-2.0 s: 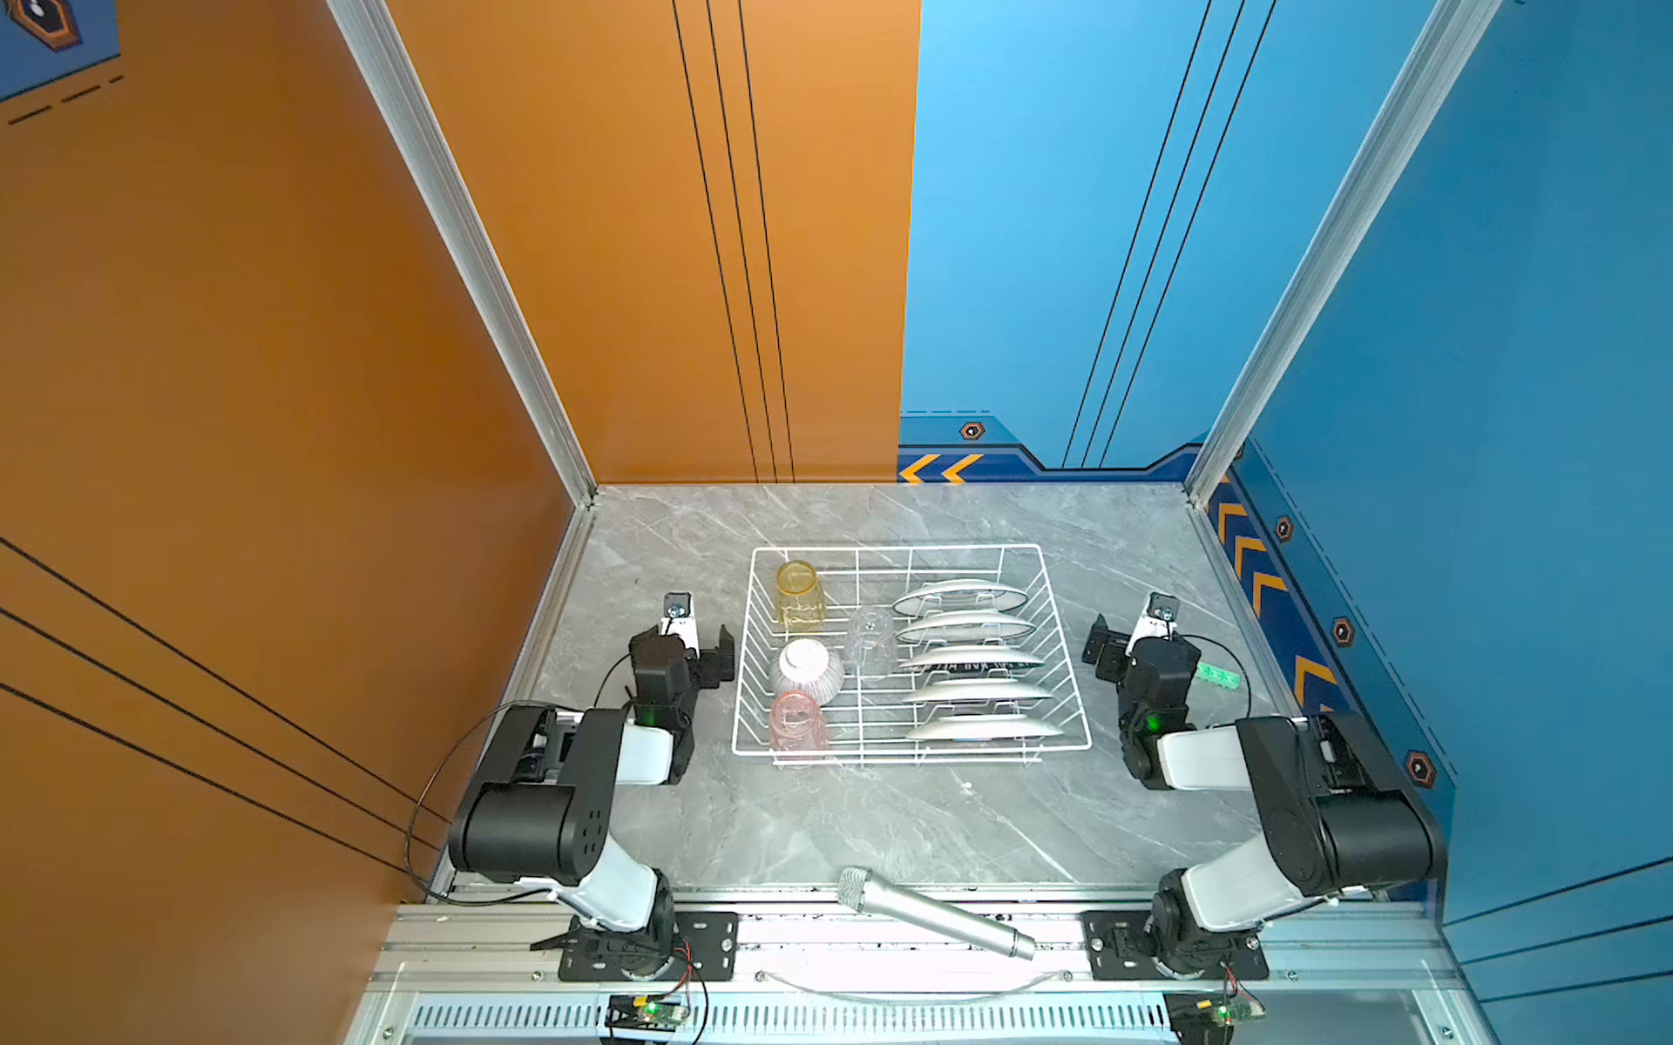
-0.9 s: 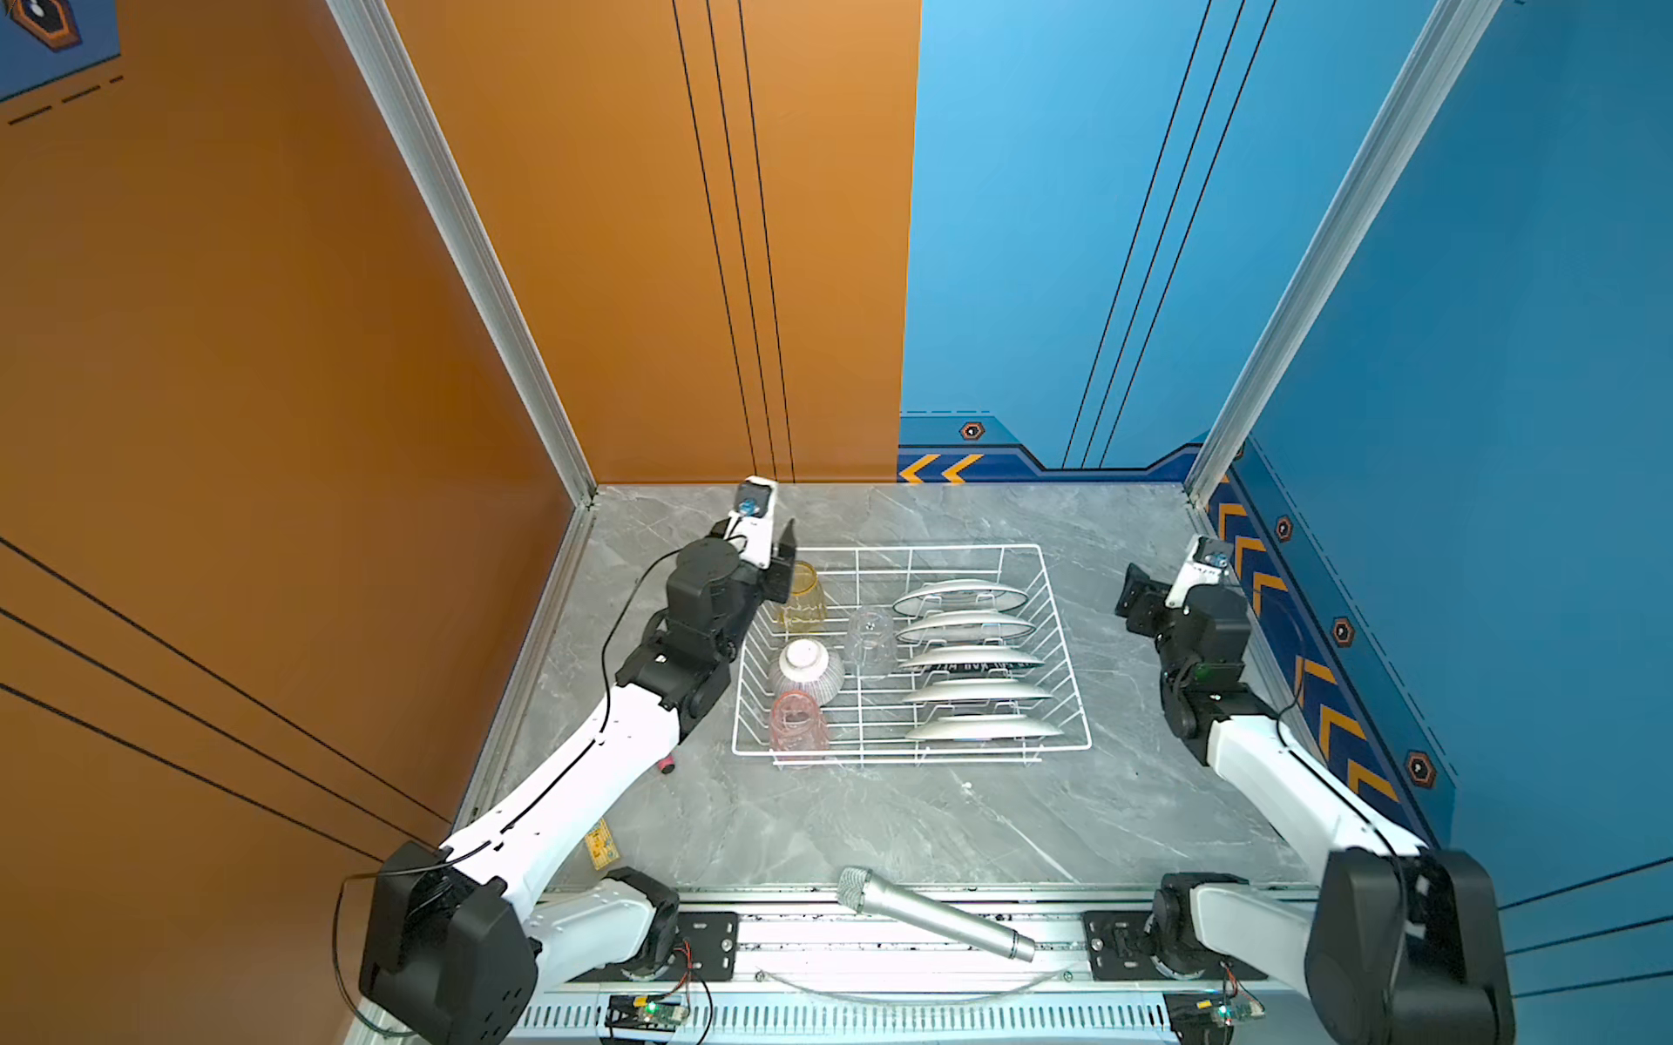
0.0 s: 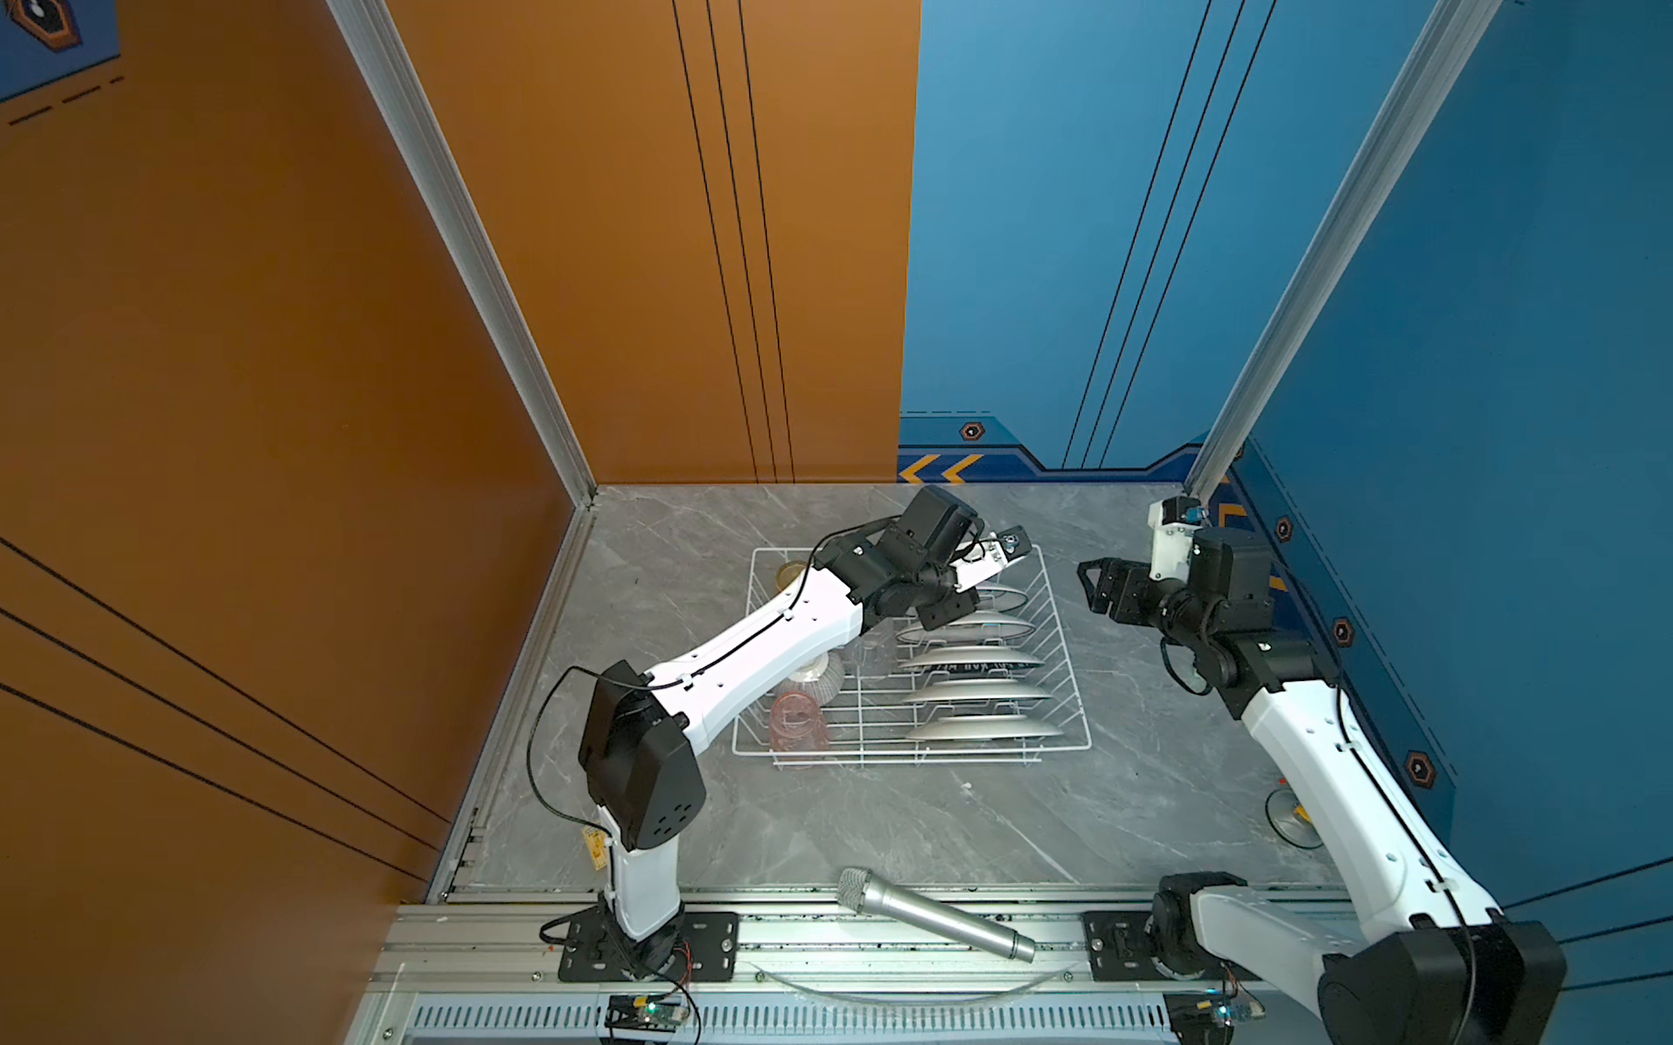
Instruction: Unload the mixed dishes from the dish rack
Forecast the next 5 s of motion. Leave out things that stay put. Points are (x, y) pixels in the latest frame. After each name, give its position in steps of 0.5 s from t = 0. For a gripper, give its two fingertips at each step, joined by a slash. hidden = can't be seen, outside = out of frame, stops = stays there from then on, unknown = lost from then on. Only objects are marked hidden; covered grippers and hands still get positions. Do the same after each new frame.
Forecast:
white plate with thin dark rim and central emblem: (959, 598) (959, 598) (960, 596) (962, 588) (962, 588) (980, 525) (965, 499) (1012, 519) (1092, 536) (1131, 597) (1111, 619)
robot's left gripper: (958, 568)/(969, 595) (969, 579)/(977, 604) (964, 575)/(969, 590) (959, 562)/(960, 568) (956, 557)/(957, 561) (941, 492)/(944, 496) (909, 481)/(912, 483) (958, 502)/(961, 504) (946, 522)/(960, 530) (930, 580)/(946, 598) (935, 582)/(950, 603)
robot's right gripper: (1084, 568)/(1138, 576) (1082, 568)/(1135, 575) (1082, 570)/(1136, 578) (1083, 571)/(1136, 579) (1083, 570)/(1136, 579) (1083, 572)/(1132, 582) (1076, 535)/(1090, 546) (1062, 531)/(1066, 536) (1105, 539)/(1106, 540) (1168, 622)/(1169, 625) (1140, 646)/(1141, 648)

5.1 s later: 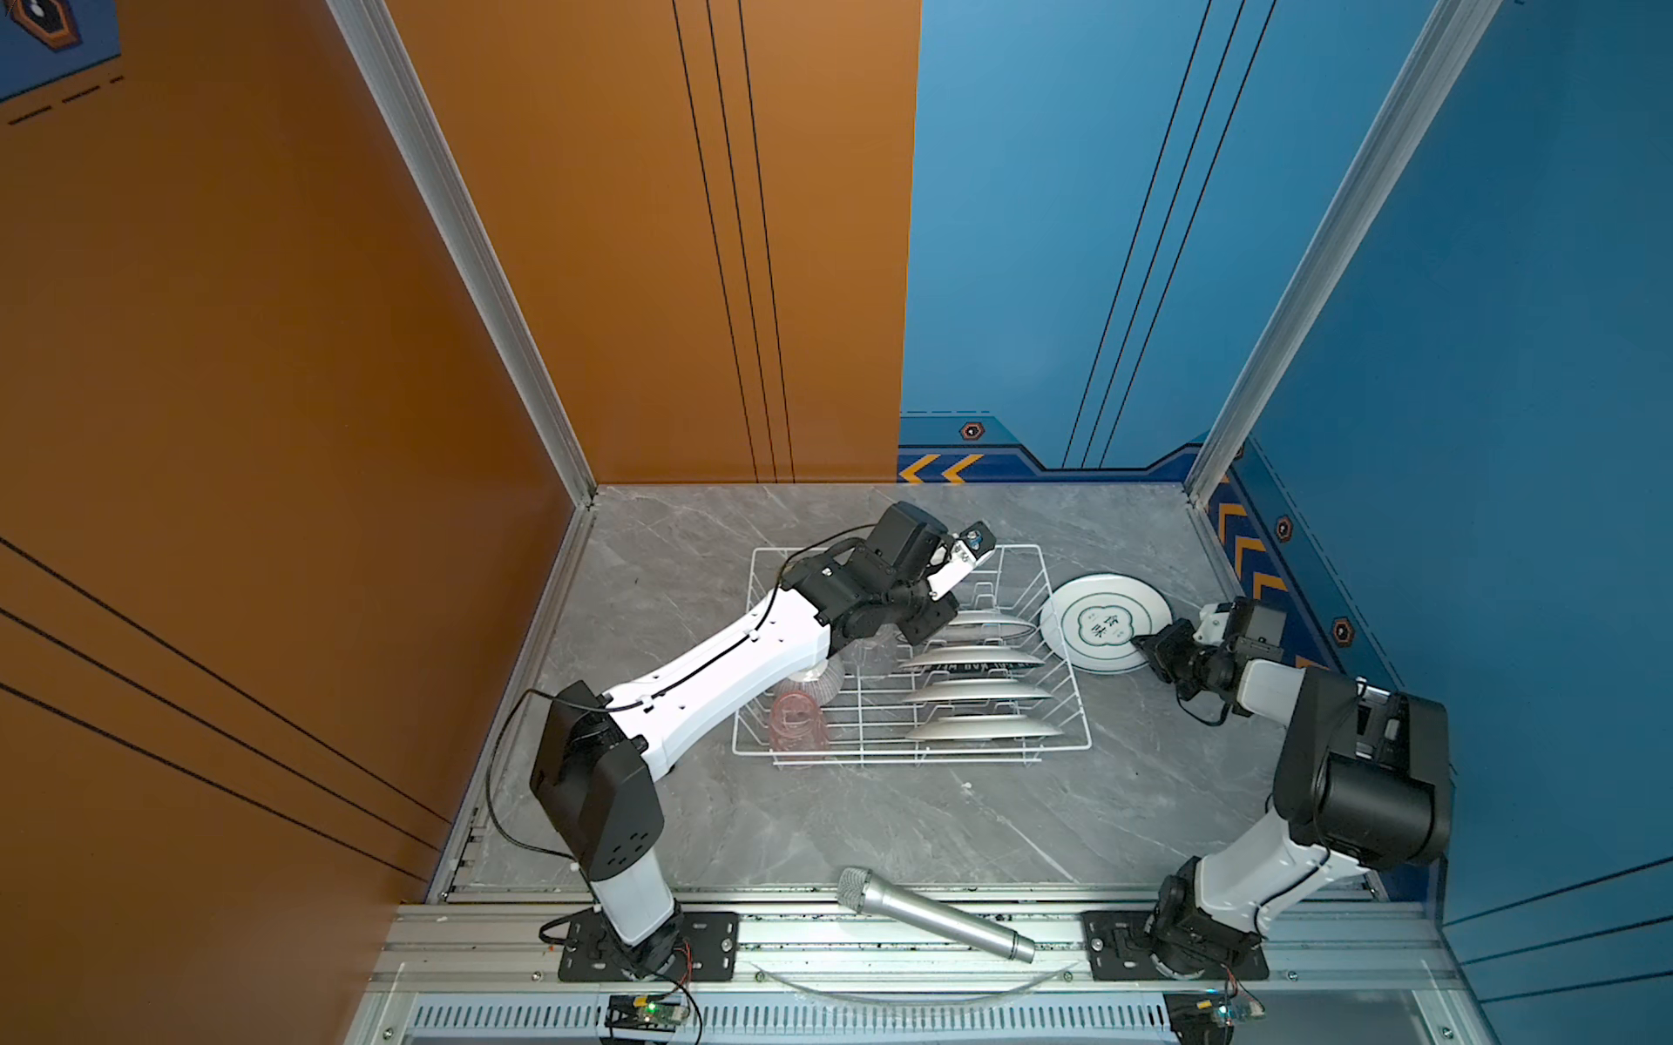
white plate with red characters: (965, 627) (965, 627) (965, 627) (966, 625) (973, 610) (975, 567) (982, 515) (1041, 523) (1117, 540) (1154, 592) (1128, 620)
robot's left gripper: (936, 582)/(952, 605) (939, 589)/(954, 614) (958, 603)/(971, 634) (966, 597)/(971, 616) (963, 588)/(964, 592) (944, 533)/(947, 537) (911, 483)/(914, 485) (968, 514)/(970, 515) (943, 540)/(959, 549) (919, 578)/(938, 599) (926, 585)/(945, 610)
robot's right gripper: (1138, 643)/(1139, 646) (1141, 648)/(1160, 676) (1190, 608)/(1231, 644) (1173, 603)/(1216, 635) (1169, 600)/(1211, 631) (1110, 580)/(1149, 596) (1062, 567)/(1082, 573) (1055, 550)/(1066, 555) (1120, 550)/(1121, 552) (1178, 623)/(1179, 625) (1146, 643)/(1147, 646)

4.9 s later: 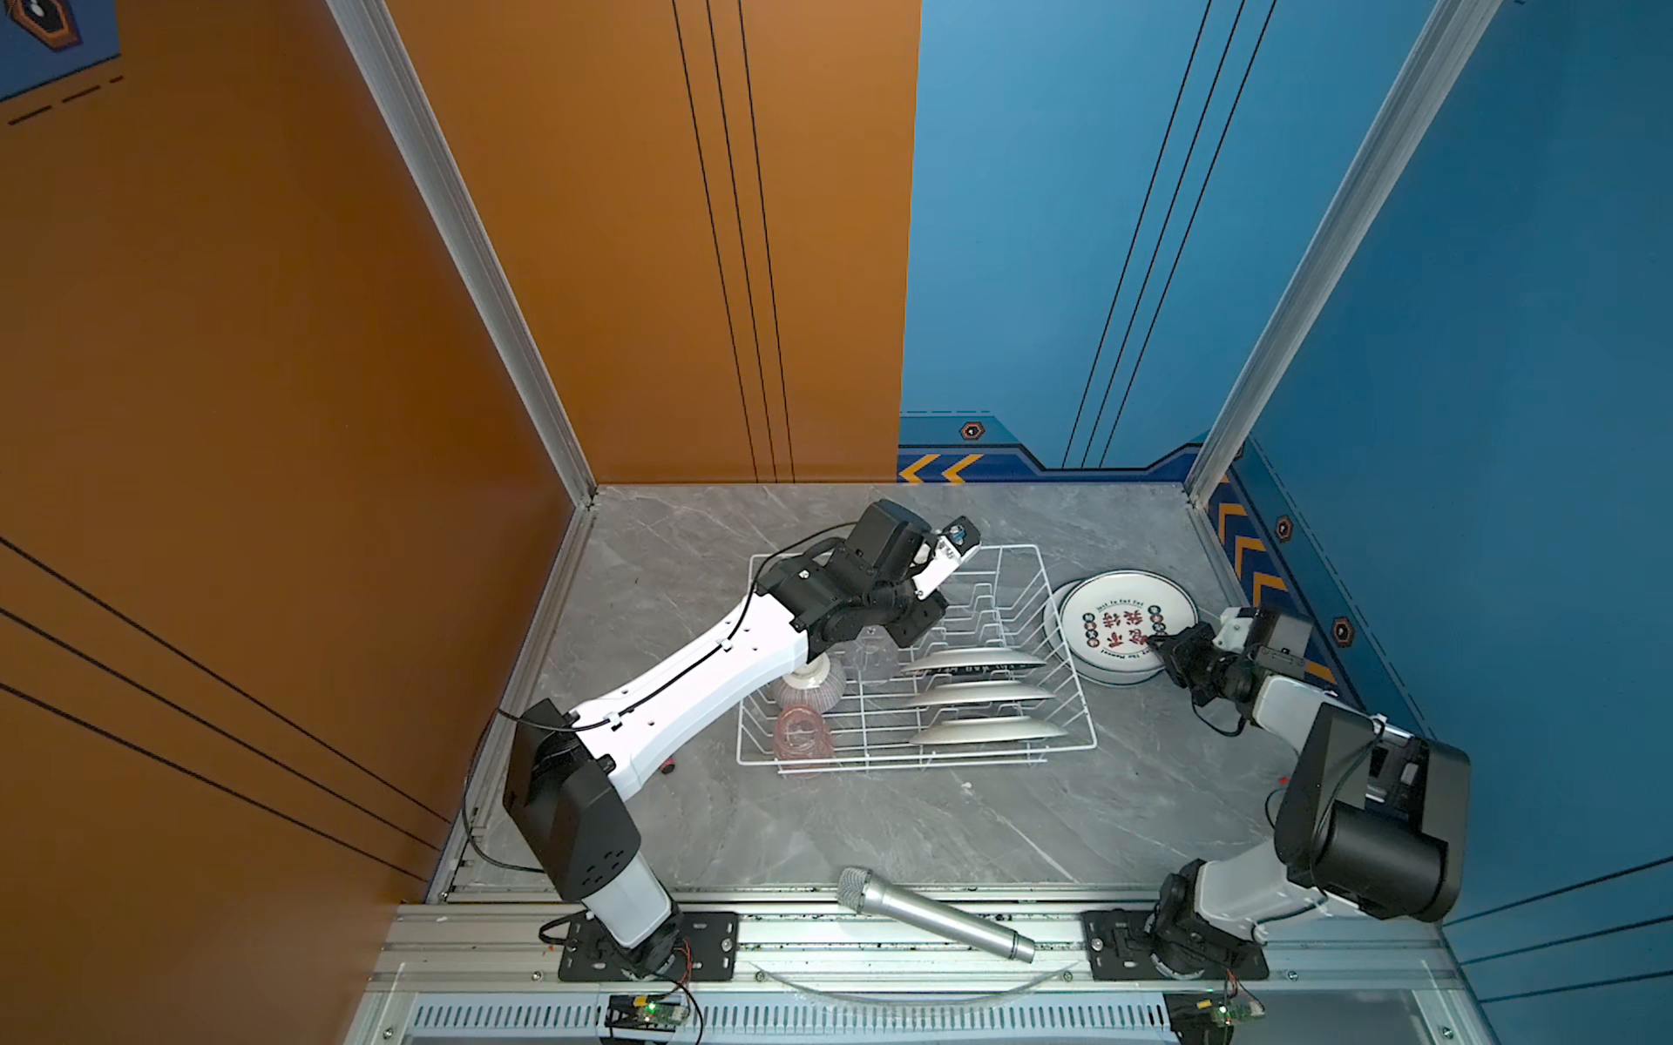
white plate with wide green rim: (975, 661) (975, 661) (975, 661) (975, 661) (975, 661) (977, 659) (984, 648) (985, 636) (962, 534) (1002, 531) (1038, 541)
robot's left gripper: (923, 582)/(942, 606) (931, 591)/(949, 618) (933, 589)/(951, 616) (937, 602)/(953, 632) (966, 634)/(978, 668) (975, 640)/(982, 667) (973, 626)/(974, 632) (966, 606)/(967, 610) (916, 502)/(920, 505) (961, 525)/(965, 526) (966, 536)/(979, 541)
robot's right gripper: (1152, 642)/(1153, 645) (1139, 645)/(1142, 651) (1134, 642)/(1155, 667) (1141, 649)/(1176, 676) (1141, 626)/(1179, 651) (1142, 619)/(1181, 644) (1144, 615)/(1183, 640) (1142, 610)/(1181, 635) (1103, 584)/(1129, 599) (1060, 564)/(1071, 567) (1070, 561)/(1071, 561)

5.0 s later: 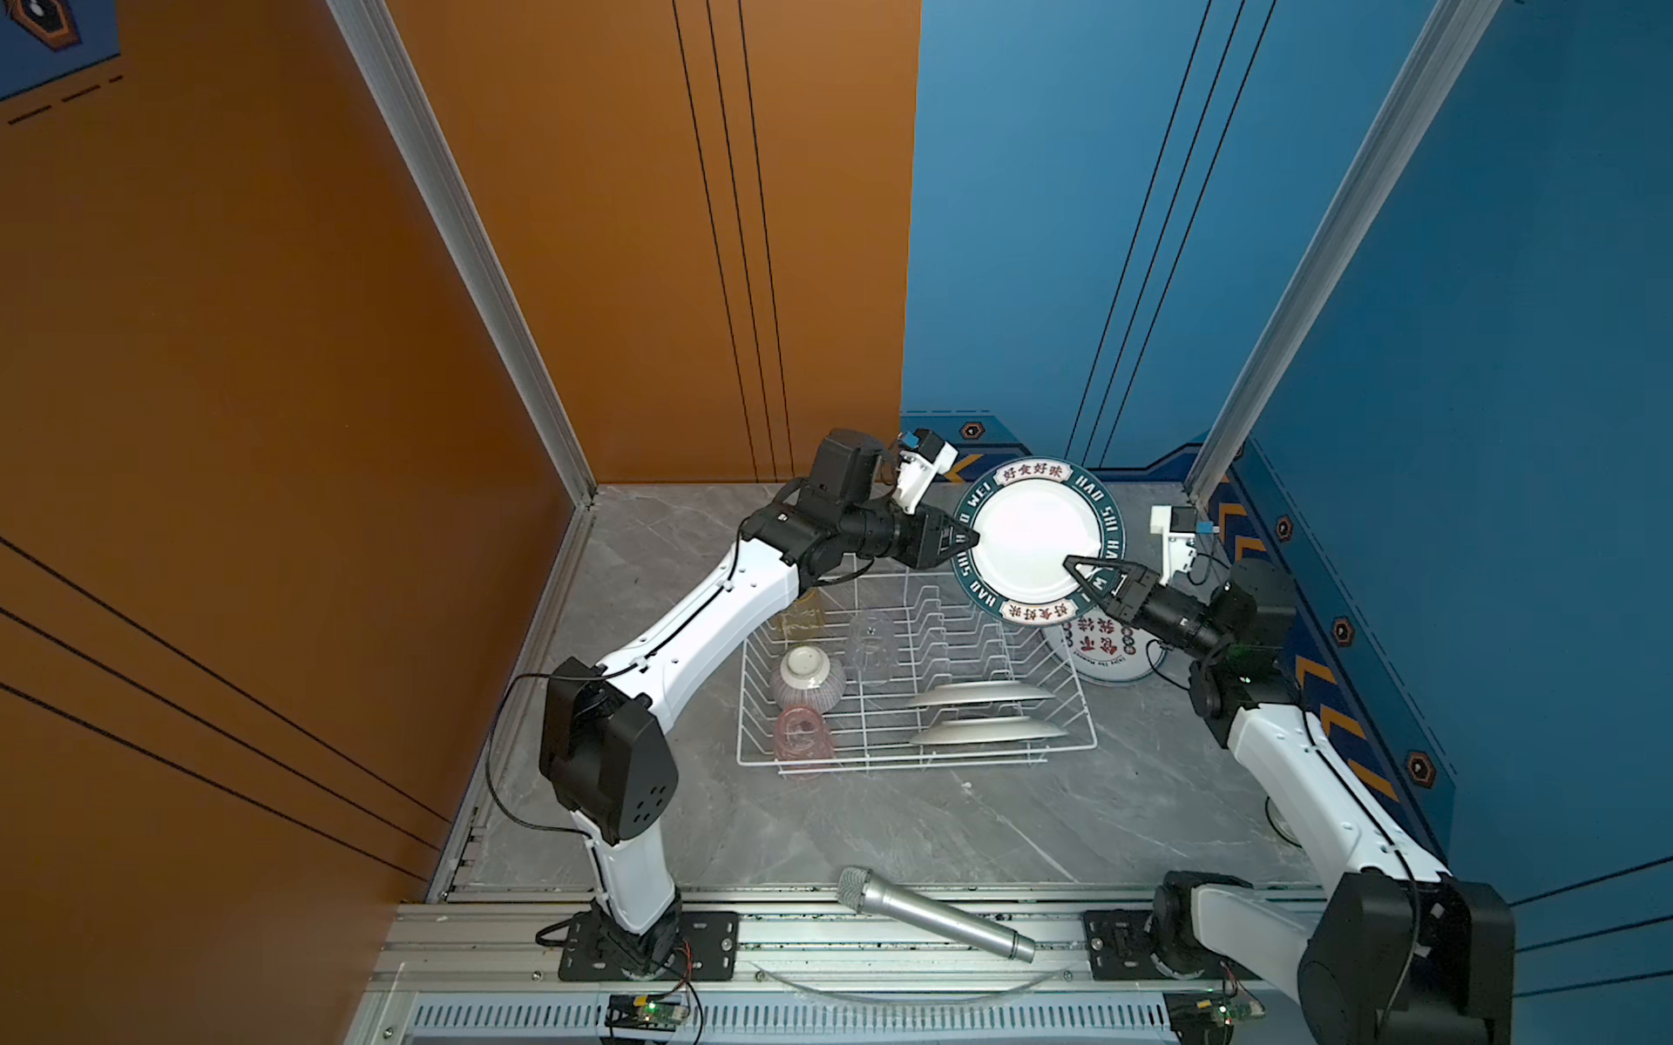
white plate with wide green rim: (1038, 541) (1148, 580) (1132, 630) (1124, 630) (1119, 630) stops
white plate with red characters: (983, 692) (983, 692) (983, 692) (983, 692) (983, 692) (983, 692) (983, 692) (983, 692) (985, 689) (989, 671) (981, 621)
robot's left gripper: (966, 536)/(979, 541) (936, 590)/(955, 612) (930, 597)/(948, 622) (936, 600)/(953, 626) (940, 609)/(956, 637) (942, 615)/(957, 643) (963, 644)/(974, 675) (987, 679)/(993, 712) (982, 666)/(985, 678) (976, 647)/(977, 652) (969, 586)/(971, 591)
robot's right gripper: (1070, 561)/(1071, 561) (1173, 609)/(1174, 612) (1156, 656)/(1157, 658) (1144, 648)/(1152, 665) (1131, 649)/(1156, 675) (1117, 658)/(1155, 683) (1141, 627)/(1189, 653) (1132, 623)/(1179, 649) (1132, 621)/(1180, 646) (1131, 619)/(1178, 643) (1116, 609)/(1160, 631)

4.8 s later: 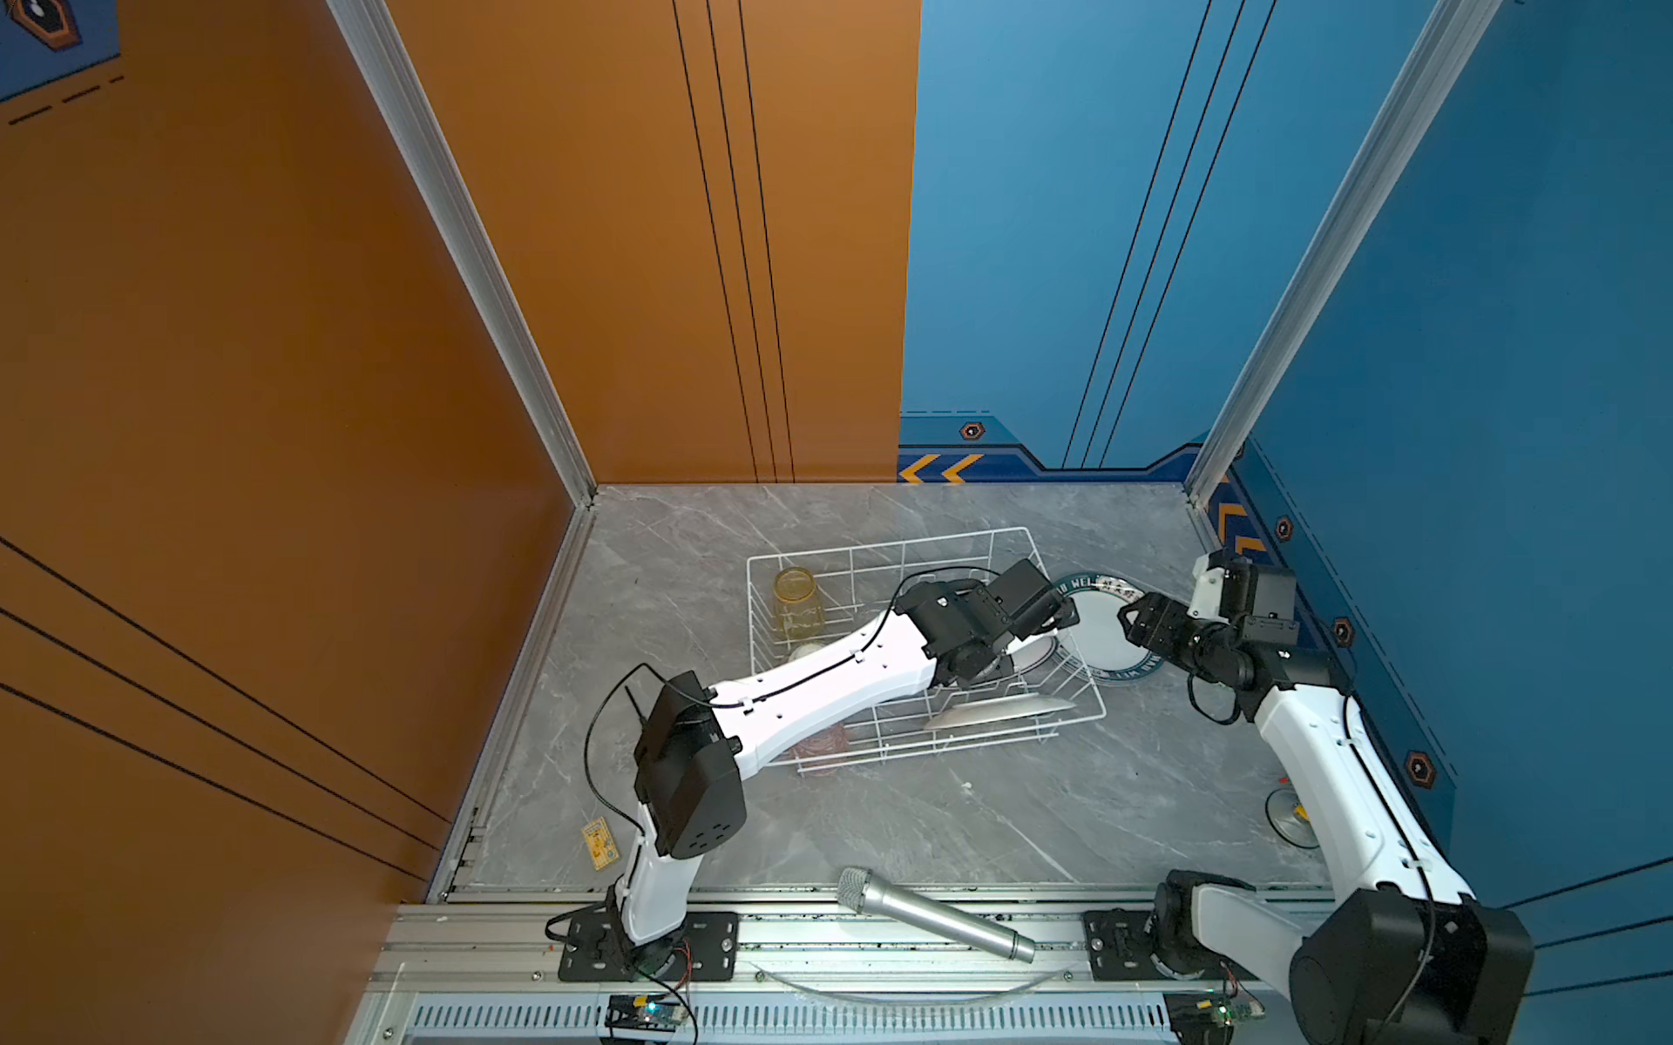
white plate with red characters: (991, 656) (966, 570) (1017, 554) (1077, 549) (1130, 571) (1144, 612) (1129, 626) (1116, 625) (1106, 623) stops
robot's left gripper: (974, 623)/(976, 628) (926, 542)/(930, 545) (958, 540)/(961, 542) (962, 545)/(975, 550) (913, 574)/(935, 591) (896, 572)/(918, 591) (899, 578)/(921, 597) (903, 581)/(924, 600) (922, 590)/(945, 615) (994, 681)/(1006, 724) (1018, 694)/(1027, 735)
robot's right gripper: (1124, 614)/(1170, 637) (1092, 591)/(1123, 606) (1057, 573)/(1068, 579) (1059, 571)/(1059, 571) (1174, 599)/(1175, 602) (1164, 639)/(1166, 642) (1148, 646)/(1154, 656) (1134, 641)/(1160, 667) (1127, 648)/(1164, 675) (1150, 620)/(1193, 647) (1146, 615)/(1190, 642)

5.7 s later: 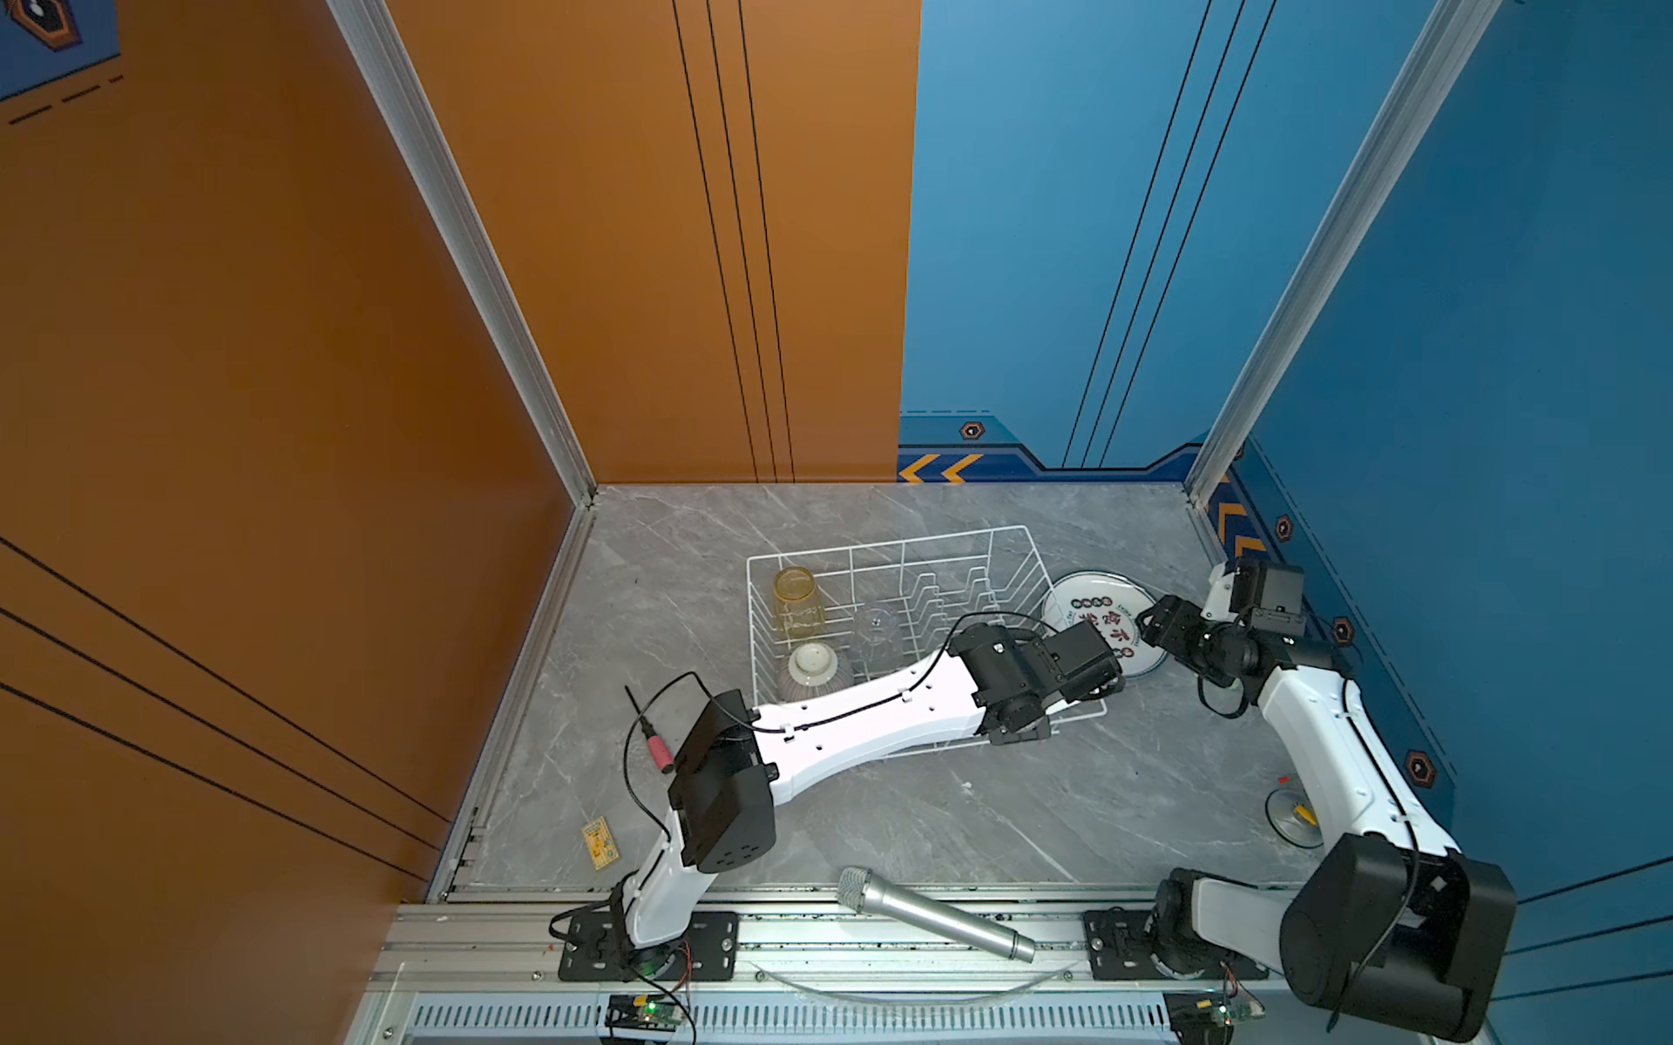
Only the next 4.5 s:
white plate with orange sunburst: (1004, 708) (1004, 708) (1000, 702) (973, 636) (961, 571) (996, 554) (1046, 545) (1122, 549) (1124, 579) (1126, 609)
robot's left gripper: (1010, 682)/(1013, 697) (1007, 670)/(1008, 675) (1000, 665)/(1001, 670) (997, 605)/(999, 610) (893, 535)/(897, 537) (942, 539)/(946, 540) (954, 530)/(963, 533) (880, 576)/(900, 585) (832, 590)/(856, 599) (830, 594)/(856, 604)
robot's right gripper: (1142, 620)/(1186, 647) (1140, 621)/(1182, 648) (1137, 614)/(1178, 641) (1123, 609)/(1163, 634) (1089, 578)/(1111, 592) (1050, 568)/(1057, 572) (1044, 566)/(1045, 566) (1151, 582)/(1152, 584) (1151, 627)/(1152, 631) (1144, 638)/(1146, 641)

